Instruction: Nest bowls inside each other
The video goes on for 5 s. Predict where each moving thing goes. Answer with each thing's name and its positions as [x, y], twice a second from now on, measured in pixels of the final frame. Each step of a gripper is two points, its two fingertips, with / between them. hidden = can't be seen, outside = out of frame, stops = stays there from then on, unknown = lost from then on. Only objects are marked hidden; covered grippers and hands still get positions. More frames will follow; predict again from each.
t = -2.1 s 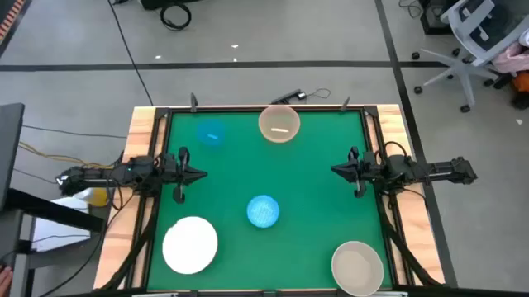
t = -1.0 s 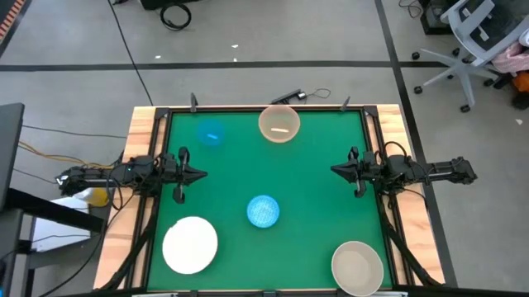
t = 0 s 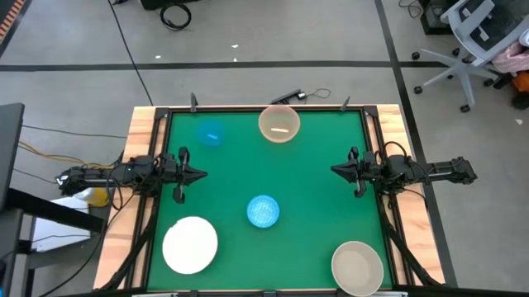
translucent pink bowl: [279, 124] [279, 124] [279, 124] [279, 124] [278, 124] [276, 126] [273, 128] [258, 143] [223, 178] [198, 212] [189, 239]
robot's left gripper: [207, 175]/[207, 175] [207, 175]/[207, 175] [206, 169]/[206, 169] [209, 163]/[209, 163] [213, 161]/[215, 167] [214, 161]/[216, 168] [214, 159]/[216, 167] [217, 155]/[219, 163] [202, 135]/[208, 140] [199, 144]/[204, 148] [200, 148]/[205, 152]
robot's right gripper: [331, 169]/[331, 168] [331, 169]/[331, 168] [352, 136]/[351, 136] [332, 148]/[332, 148] [298, 145]/[302, 138] [275, 144]/[279, 137] [276, 140]/[276, 139] [251, 163]/[251, 162] [229, 209]/[229, 209] [204, 243]/[204, 243] [203, 263]/[202, 260]

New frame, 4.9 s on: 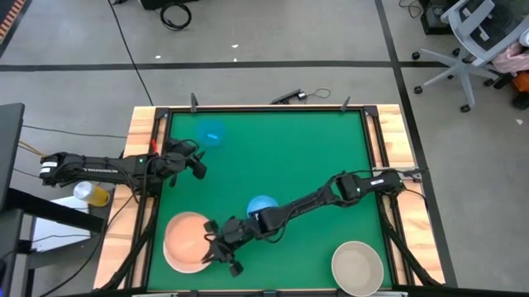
beige bowl: [357, 268] [357, 268] [357, 268] [357, 268] [357, 268] [357, 268] [361, 271] [362, 273] [362, 273] [321, 264] [283, 212]
robot's left gripper: [200, 147]/[206, 152] [199, 148]/[204, 153] [199, 150]/[204, 155] [208, 156]/[212, 162] [225, 170]/[225, 178] [238, 179]/[237, 187] [240, 184]/[239, 193] [239, 186]/[239, 194] [239, 182]/[239, 191] [239, 180]/[239, 188] [236, 166]/[239, 174]
robot's right gripper: [203, 263]/[202, 262] [203, 252]/[200, 239] [241, 207]/[243, 195] [280, 198]/[284, 187] [316, 226]/[318, 216] [328, 238]/[332, 227] [345, 245]/[348, 234] [356, 249]/[360, 238] [353, 257]/[354, 246] [319, 241]/[319, 240] [292, 191]/[293, 191]

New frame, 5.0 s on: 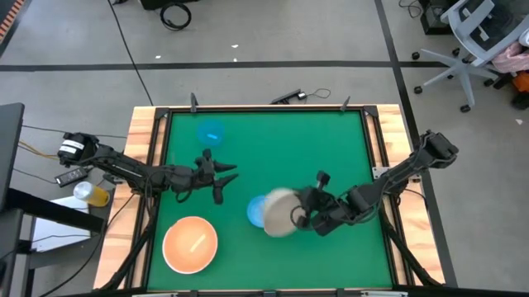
beige bowl: [283, 212] [265, 153] [250, 158] [240, 166] [218, 186] [191, 212] [187, 240] [188, 245] stops
robot's left gripper: [236, 166]/[239, 174] [234, 157]/[240, 171] [229, 149]/[237, 159] [230, 152]/[230, 153] [218, 161]/[218, 161] [192, 199]/[192, 199] [190, 222]/[191, 225] [186, 224]/[187, 237] [185, 225]/[185, 238] [194, 206]/[194, 220] [213, 166]/[217, 180]
robot's right gripper: [292, 191]/[293, 191] [285, 146]/[285, 145] [268, 150]/[269, 149] [253, 170]/[259, 163] [276, 174]/[286, 165] [278, 173]/[288, 165] [274, 164]/[282, 157] [262, 173]/[267, 166] [261, 177]/[266, 170] [258, 185]/[262, 178] [228, 187]/[232, 179]

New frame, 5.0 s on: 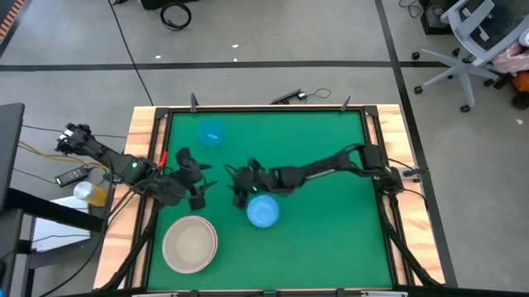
translucent blue bowl: [212, 133] [212, 133] [210, 132] [210, 132] [200, 130] [193, 130] [193, 130] [193, 130] [194, 130] [200, 134] [225, 152]
robot's left gripper: [213, 166]/[217, 180] [202, 164]/[207, 174] [193, 150]/[200, 159] [193, 147]/[200, 155] [194, 147]/[202, 155] [195, 148]/[202, 156] [197, 149]/[205, 157] [200, 149]/[207, 156] [210, 135]/[216, 142] [189, 124]/[195, 126] [208, 136]/[211, 139]
robot's right gripper: [228, 187]/[232, 179] [215, 164]/[218, 156] [215, 149]/[217, 141] [214, 141]/[215, 133] [215, 146]/[216, 139] [214, 143]/[217, 137] [234, 150]/[236, 143] [244, 159]/[246, 151] [266, 163]/[269, 156] stops

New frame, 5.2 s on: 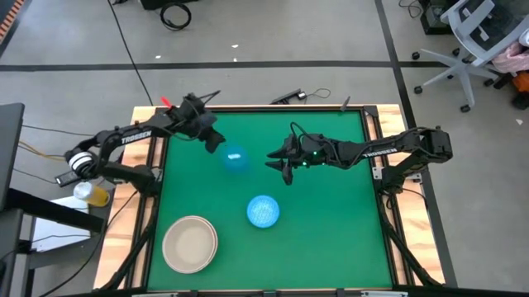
translucent blue bowl: [236, 159] [250, 171] [250, 171] [251, 169] [261, 173] [273, 179] [284, 186] stops
robot's left gripper: [223, 138]/[226, 141] [225, 157]/[227, 163] [233, 159]/[235, 175] [241, 162]/[242, 179] [244, 161]/[245, 177] [262, 168]/[259, 183] [258, 166]/[258, 179] [266, 169]/[266, 180] [270, 174]/[271, 185] [266, 172]/[267, 180] [273, 169]/[274, 177]
robot's right gripper: [265, 164]/[267, 157] [269, 168]/[272, 160] [262, 180]/[266, 165] [257, 177]/[260, 162] [257, 178]/[260, 162] [262, 178]/[264, 159] [282, 176]/[288, 160] [298, 192]/[306, 178] [293, 195]/[301, 183] stops

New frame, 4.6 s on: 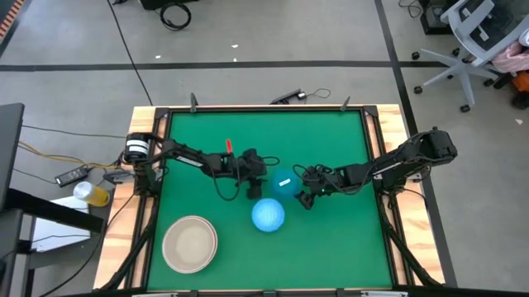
translucent blue bowl: [286, 184] [286, 184] [284, 186] [279, 188] [275, 190] [274, 190] [272, 184] [271, 180] [274, 178] [277, 177] [281, 183]
robot's left gripper: [267, 172]/[268, 180] [276, 169]/[277, 178] [276, 177]/[277, 185] [275, 177]/[276, 185] [264, 173]/[265, 182] [261, 182]/[260, 196] [264, 177]/[262, 192] [262, 176]/[262, 189] [263, 181]/[266, 191] [263, 174]/[267, 183] [268, 173]/[271, 180]
robot's right gripper: [294, 197]/[303, 185] [294, 196]/[303, 185] [290, 199]/[297, 187] [280, 199]/[282, 186] [286, 196]/[290, 180] [286, 200]/[287, 183] [280, 196]/[282, 179] [279, 184]/[282, 174] [283, 182]/[291, 180] [282, 179]/[288, 176] [280, 179]/[283, 175]

